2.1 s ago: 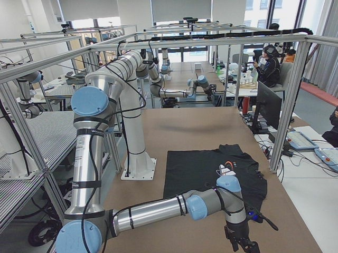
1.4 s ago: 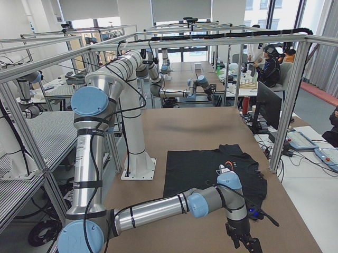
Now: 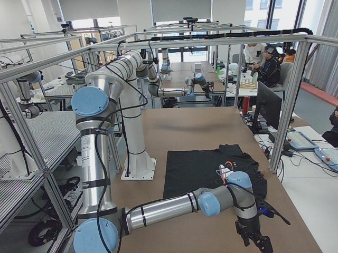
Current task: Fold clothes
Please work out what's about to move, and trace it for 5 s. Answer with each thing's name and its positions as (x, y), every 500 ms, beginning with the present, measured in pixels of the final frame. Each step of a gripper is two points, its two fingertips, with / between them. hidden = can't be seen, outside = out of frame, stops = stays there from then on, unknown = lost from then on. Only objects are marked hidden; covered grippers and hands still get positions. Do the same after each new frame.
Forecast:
left gripper: (207, 98)/(209, 98) (207, 98)/(209, 98) (208, 99)/(210, 98) (209, 101)/(211, 100) (215, 106)/(217, 105) (220, 110)/(222, 110) (226, 119)/(228, 119) (231, 128)/(233, 127) (233, 130)/(235, 129) stops
right gripper: outside outside (266, 252)/(270, 251) (269, 247)/(273, 245) (269, 246)/(274, 243) (269, 244)/(274, 242) (263, 238)/(268, 236) (255, 229)/(259, 227) (255, 224)/(259, 222) (255, 222)/(259, 221) (253, 221)/(257, 219)

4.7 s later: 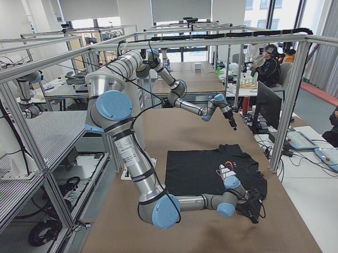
right gripper: (253, 223)/(258, 222) (253, 218)/(255, 217) (252, 212)/(253, 212) (247, 201)/(249, 200) (243, 188)/(244, 187) (238, 176)/(240, 175) (240, 181)/(242, 179) (243, 186)/(246, 185) (246, 192)/(250, 191) (249, 198)/(253, 197) (249, 197)/(252, 196)

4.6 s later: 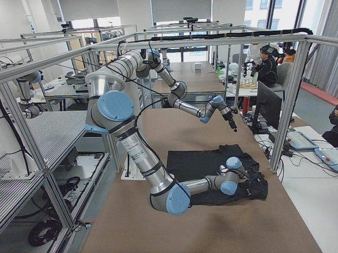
right gripper: (250, 200)/(254, 198) (249, 196)/(251, 195) (247, 193)/(249, 192) (246, 192)/(248, 192) (246, 193)/(250, 192) (246, 195)/(251, 194) (247, 197)/(251, 196) (248, 199)/(252, 198) (248, 199)/(251, 198) (246, 198)/(249, 197) (246, 196)/(248, 195)

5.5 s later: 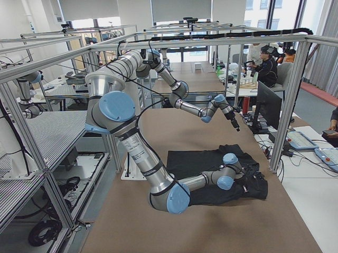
right gripper: (246, 193)/(247, 192) (241, 190)/(243, 190) (237, 188)/(239, 187) (234, 188)/(237, 187) (231, 188)/(234, 187) (229, 188)/(233, 187) (230, 188)/(233, 187) (230, 189)/(234, 188) (230, 189)/(233, 188) (223, 189)/(226, 188) (216, 190)/(220, 189)

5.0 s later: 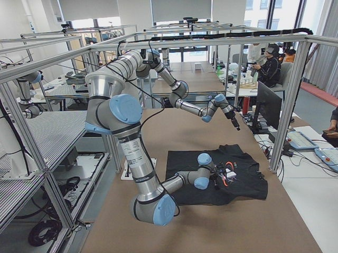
left gripper: (238, 130)/(240, 130) (237, 132)/(239, 132) (236, 134)/(238, 133) (235, 136)/(238, 135) (235, 141)/(238, 140) (234, 144)/(238, 144) (234, 146)/(237, 145) (235, 146)/(237, 145) (236, 143)/(238, 143) (237, 141)/(239, 140) (237, 141)/(239, 140)
right gripper: (216, 190)/(220, 189) (218, 187)/(222, 186) (221, 184)/(224, 183) (223, 181)/(227, 180) stops

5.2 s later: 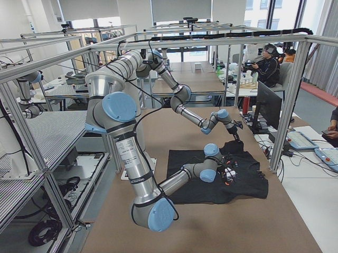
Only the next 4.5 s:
left gripper: (237, 142)/(239, 141) (237, 146)/(238, 146) (236, 151)/(238, 151) (236, 155)/(238, 155) (239, 157)/(242, 156) (244, 153)/(246, 151) (246, 151)/(248, 149) (245, 153)/(247, 151) (243, 153)/(246, 152) (242, 154)/(244, 152)

